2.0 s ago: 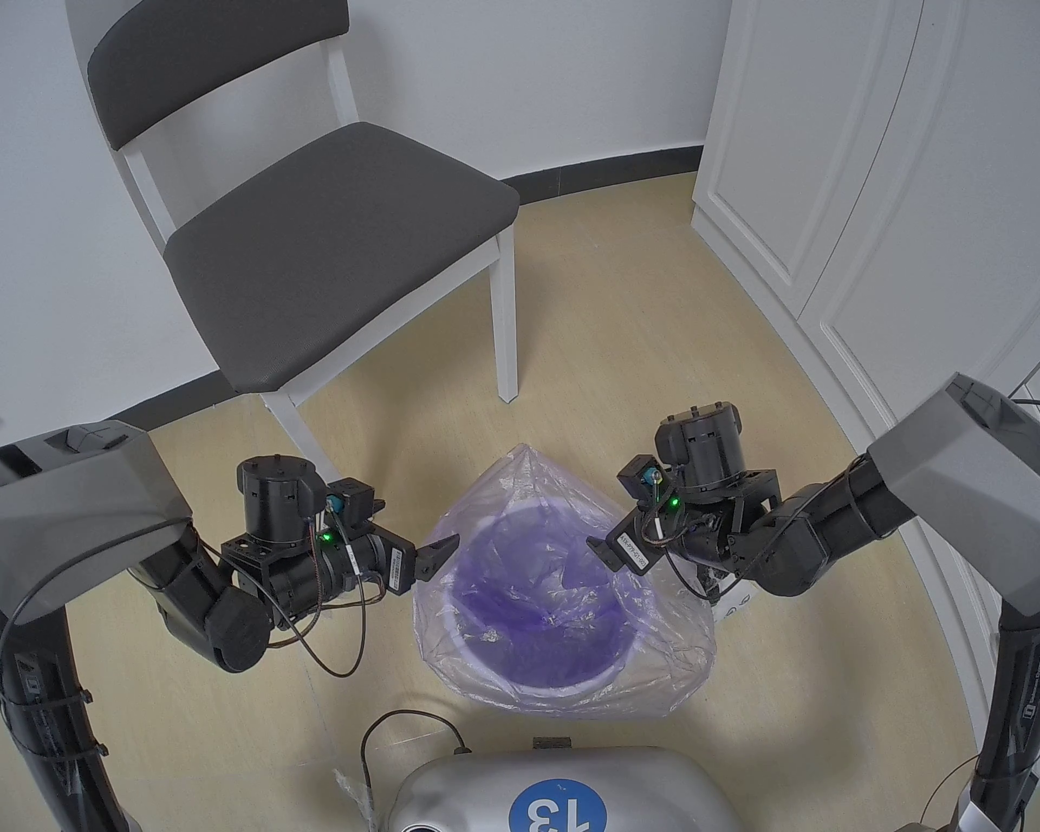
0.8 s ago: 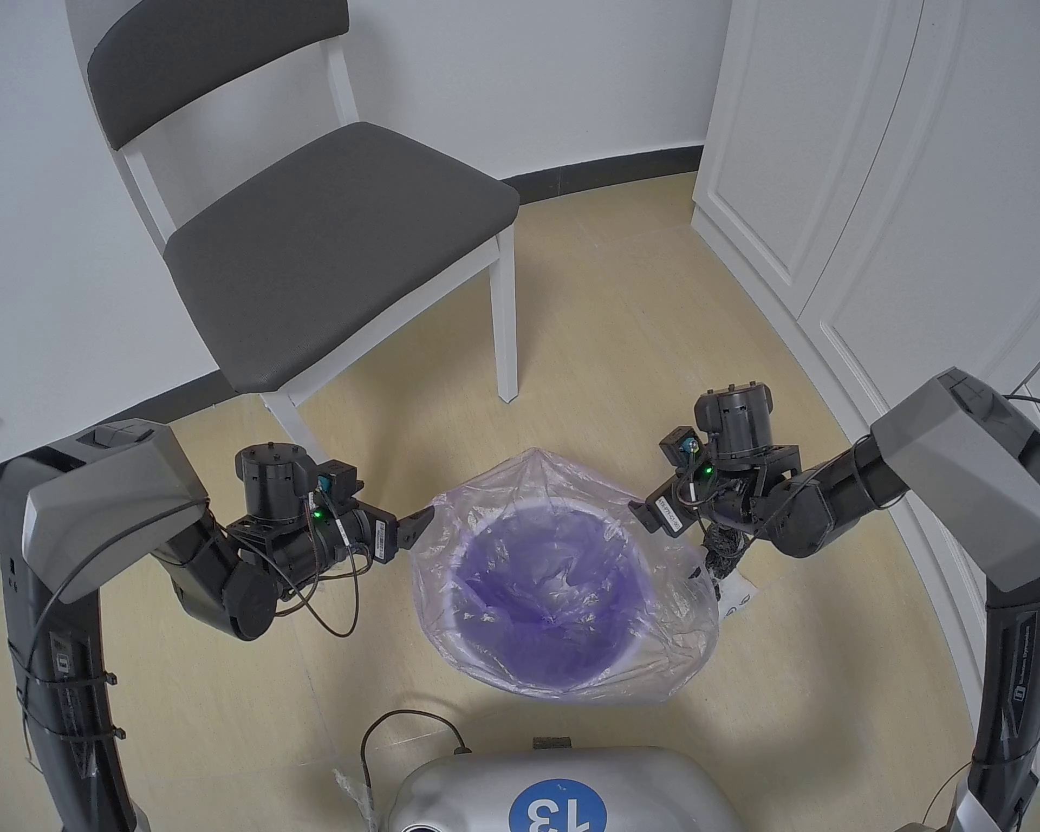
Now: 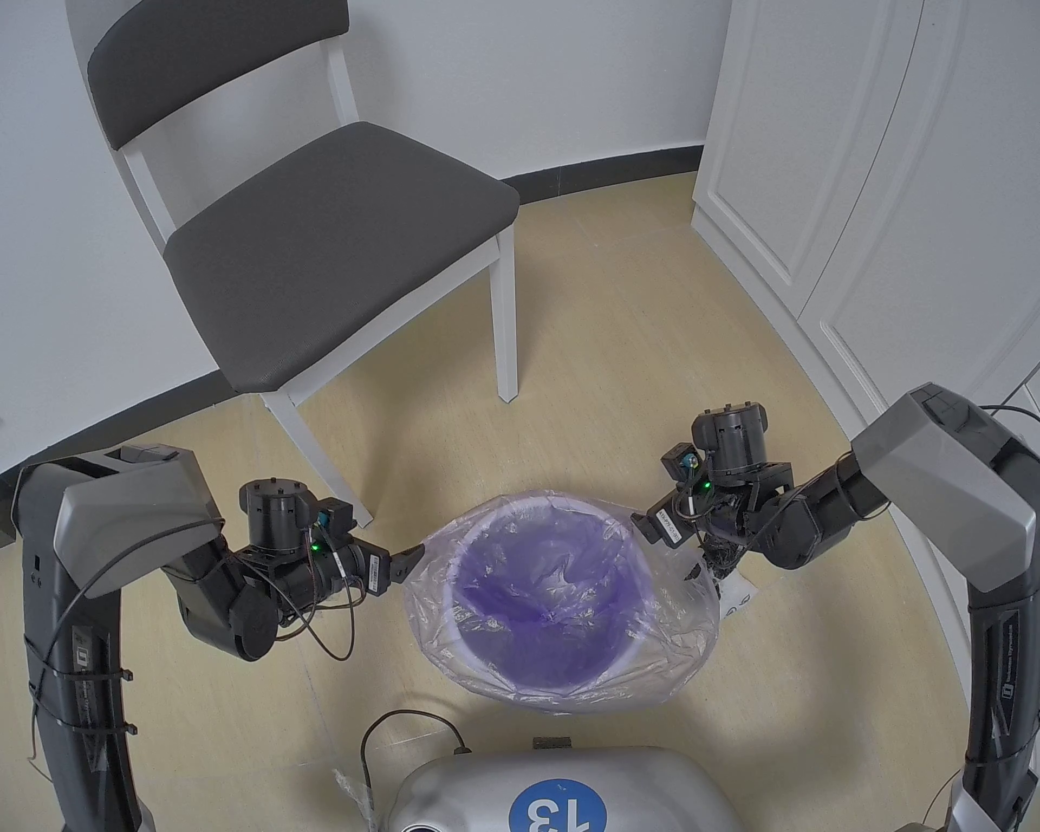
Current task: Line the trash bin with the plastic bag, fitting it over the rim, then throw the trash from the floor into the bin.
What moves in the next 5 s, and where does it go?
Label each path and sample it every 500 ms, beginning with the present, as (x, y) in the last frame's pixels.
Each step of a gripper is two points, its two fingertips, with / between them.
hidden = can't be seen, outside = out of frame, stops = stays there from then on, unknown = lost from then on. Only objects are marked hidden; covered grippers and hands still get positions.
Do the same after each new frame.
translucent purple plastic bag: (557, 601) (557, 600) (554, 601) (550, 596) (547, 590) stops
robot's left gripper: (355, 521)/(419, 547) (338, 542)/(404, 575) (359, 592)/(421, 628) (372, 589)/(430, 618) (369, 565)/(426, 590) (348, 581)/(407, 610) (344, 577)/(406, 609) (347, 562)/(410, 594) (356, 551)/(417, 578) (372, 569)/(426, 591) (360, 552)/(414, 572)
robot's right gripper: (637, 510)/(697, 464) (661, 580)/(720, 522) (667, 630)/(724, 571) (647, 622)/(701, 569) (649, 572)/(702, 527) (659, 581)/(713, 534) (681, 544)/(739, 496) (655, 533)/(712, 492) (631, 557)/(683, 518) (618, 566)/(671, 525) (620, 574)/(672, 533)

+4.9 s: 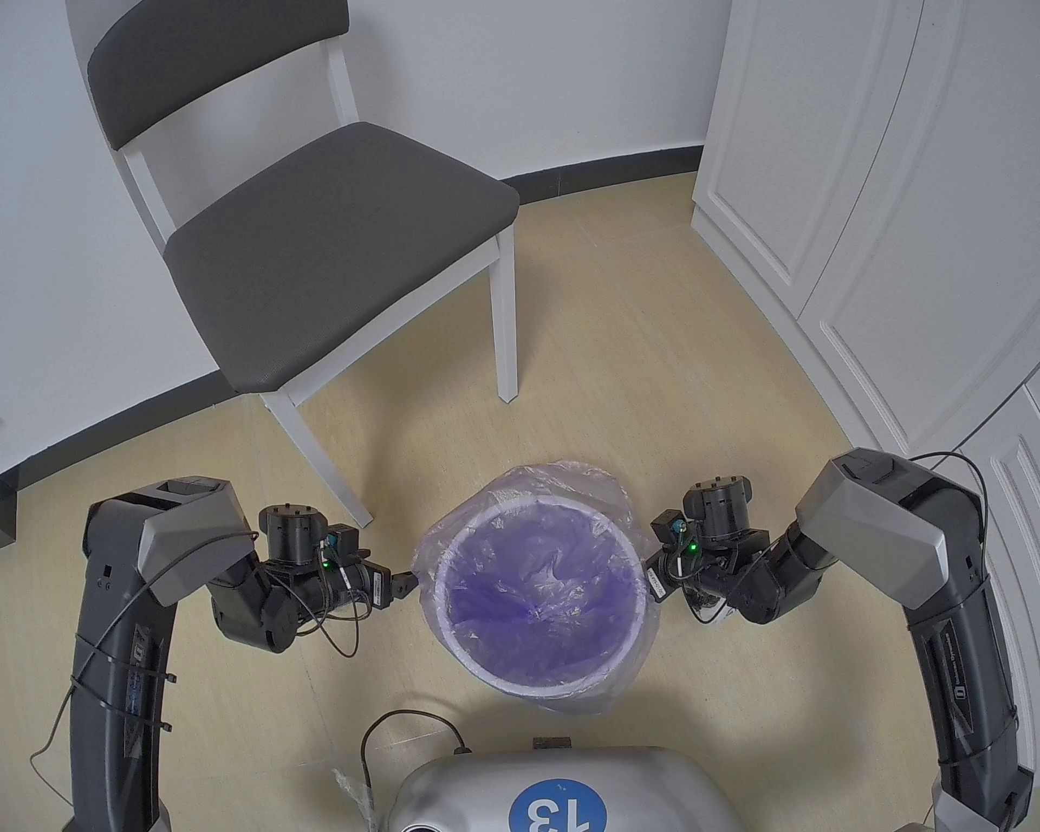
robot's left gripper: (369, 554)/(422, 574) (331, 504)/(387, 522) (377, 510)/(434, 536) (393, 529)/(447, 552) (392, 535)/(443, 559) (371, 528)/(423, 551) (346, 529)/(403, 558) (347, 551)/(410, 590) (338, 580)/(402, 622) (301, 543)/(369, 584) (260, 475)/(334, 513)
robot's right gripper: (618, 572)/(670, 531) (623, 568)/(677, 526) (623, 573)/(677, 531) (623, 573)/(677, 530) (617, 582)/(669, 539) (622, 578)/(675, 535) (646, 583)/(703, 536) (689, 578)/(754, 535) (711, 564)/(779, 542) (705, 560)/(768, 554) (693, 550)/(753, 548)

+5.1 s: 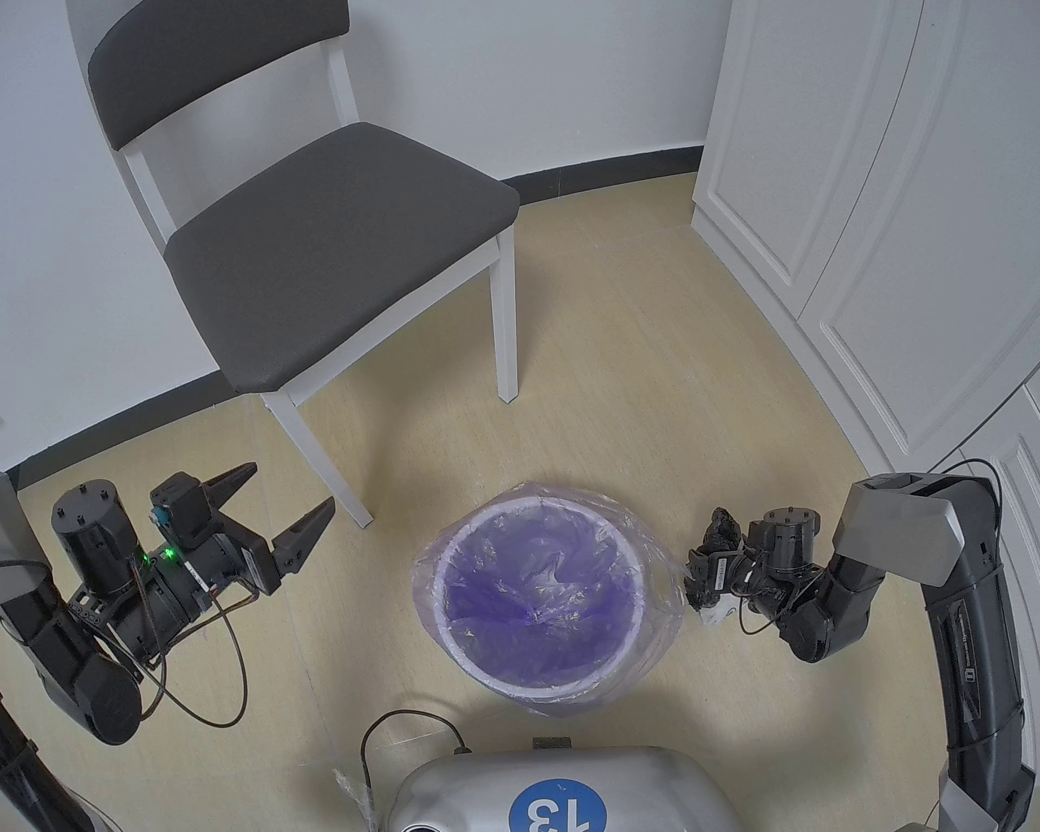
crumpled black and white plastic trash: (718, 567) (718, 567) (718, 567) (718, 567) (718, 567) (718, 567) (718, 567) (716, 559) (714, 550) (724, 530) (730, 460)
robot's left gripper: (255, 466)/(331, 503) (240, 435)/(319, 474) (238, 434)/(318, 476) (246, 436)/(330, 482) (250, 440)/(334, 488) (253, 443)/(338, 492) (263, 453)/(348, 505) (273, 466)/(357, 518) (275, 470)/(358, 523) (275, 470)/(359, 523) (261, 456)/(346, 510)
robot's right gripper: (692, 548)/(752, 547) (698, 536)/(759, 537) (687, 545)/(747, 543) (691, 539)/(749, 537) (690, 542)/(748, 540) (717, 542)/(722, 542) (718, 544)/(723, 544) (718, 533)/(724, 532) (714, 523)/(719, 523) (719, 530)/(724, 529) (740, 410)/(746, 409)

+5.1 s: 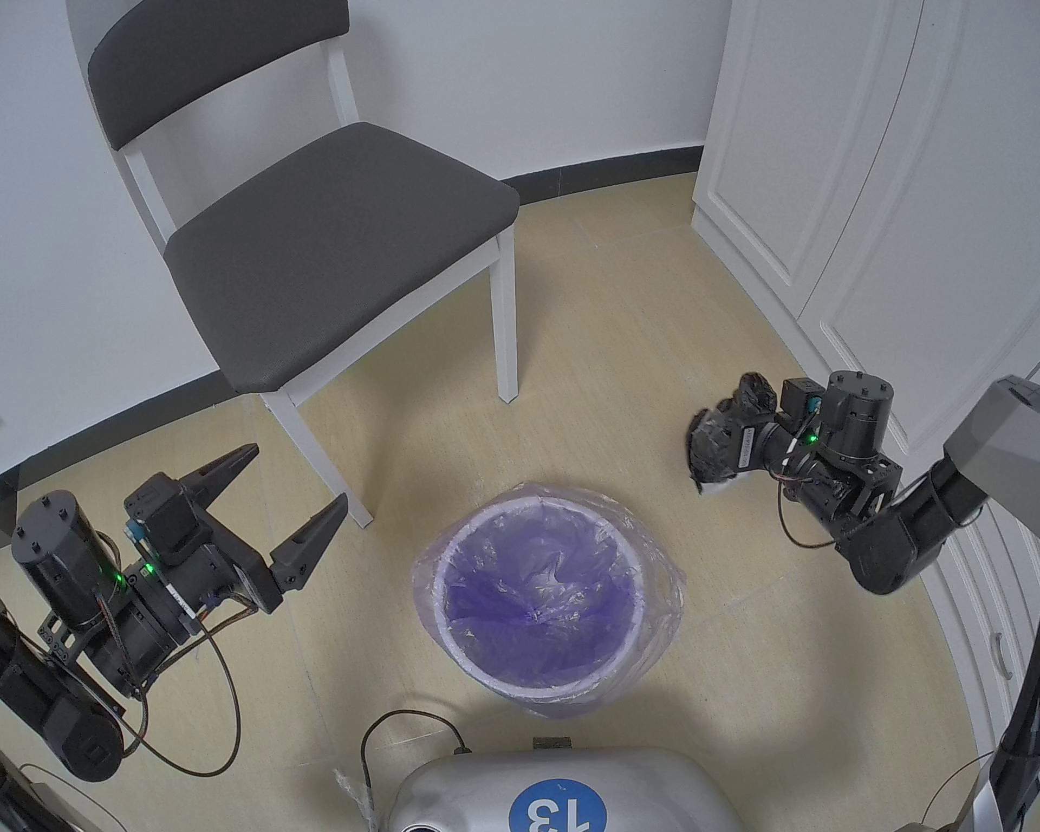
crumpled black and white plastic trash: (730, 435) (595, 473) (552, 528) (588, 511) (543, 581) (523, 596) stops
robot's left gripper: (257, 452)/(343, 506) (239, 428)/(327, 484) (231, 420)/(319, 475) (230, 419)/(319, 475) (234, 422)/(322, 479) (247, 441)/(336, 502) (257, 477)/(347, 528) (273, 495)/(362, 545) (276, 498)/(363, 548) (278, 501)/(366, 552) (286, 511)/(374, 563)
robot's right gripper: (721, 397)/(727, 397) (581, 440)/(589, 437) (551, 485)/(560, 482) (530, 508)/(597, 479) (511, 516)/(609, 472) (536, 518)/(632, 473) (613, 550)/(692, 516) (663, 584)/(722, 564) (649, 599)/(707, 580) (681, 590)/(684, 589) (662, 582)/(665, 581)

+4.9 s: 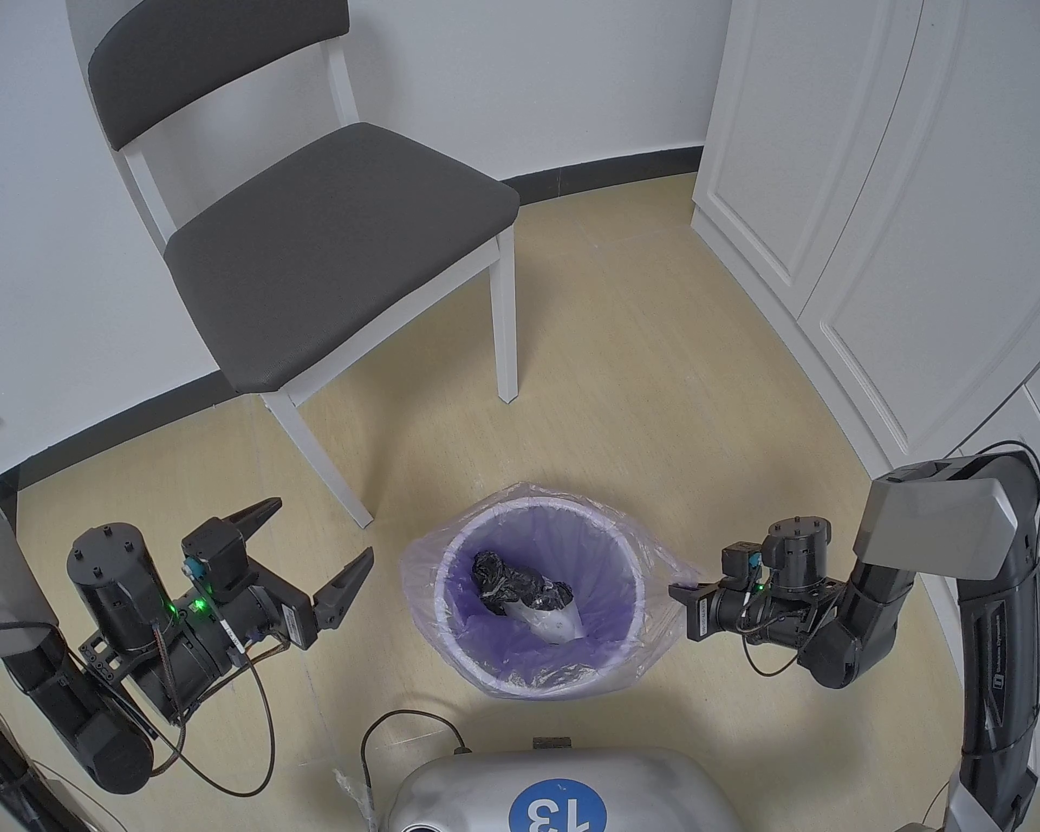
robot's left gripper: (284, 509)/(372, 561) (292, 513)/(380, 567) (293, 510)/(382, 565) (293, 510)/(383, 566) (291, 517)/(379, 572) (298, 539)/(383, 590) (343, 562)/(411, 569) (355, 584)/(411, 570) (359, 598)/(414, 585) (352, 591)/(410, 581) (353, 582)/(414, 576)
robot's right gripper: (667, 588)/(670, 587) (641, 556)/(643, 555) (637, 554)/(639, 553) (638, 556)/(641, 555) (619, 568)/(666, 540) (646, 561)/(697, 531) (690, 530)/(746, 508) (710, 522)/(769, 504) (681, 539)/(740, 516) (651, 533)/(704, 503) (661, 533)/(712, 506)

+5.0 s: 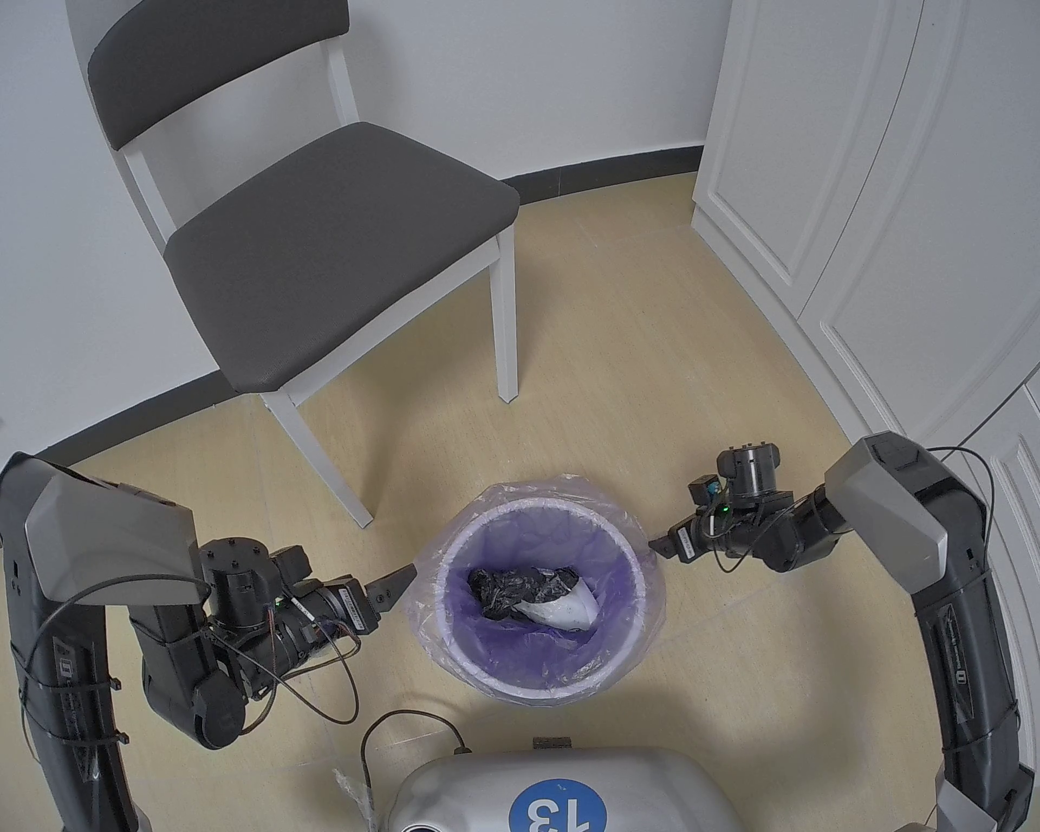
robot's left gripper: (353, 582)/(414, 576) (365, 603)/(424, 593) (380, 587)/(435, 563) (405, 577)/(407, 576) (389, 573)/(391, 572) (369, 601)/(423, 584) (381, 618)/(436, 606) (383, 603)/(437, 588) (411, 599)/(414, 598) (402, 597)/(405, 596) (385, 599)/(396, 600)
robot's right gripper: (661, 533)/(712, 506) (728, 515)/(779, 494) (750, 515)/(802, 494) (754, 515)/(803, 490) (757, 514)/(806, 488) (759, 515)/(809, 487) (756, 524)/(805, 491) (755, 532)/(801, 494) (756, 531)/(802, 492) (755, 529)/(800, 489) (749, 525)/(794, 485)

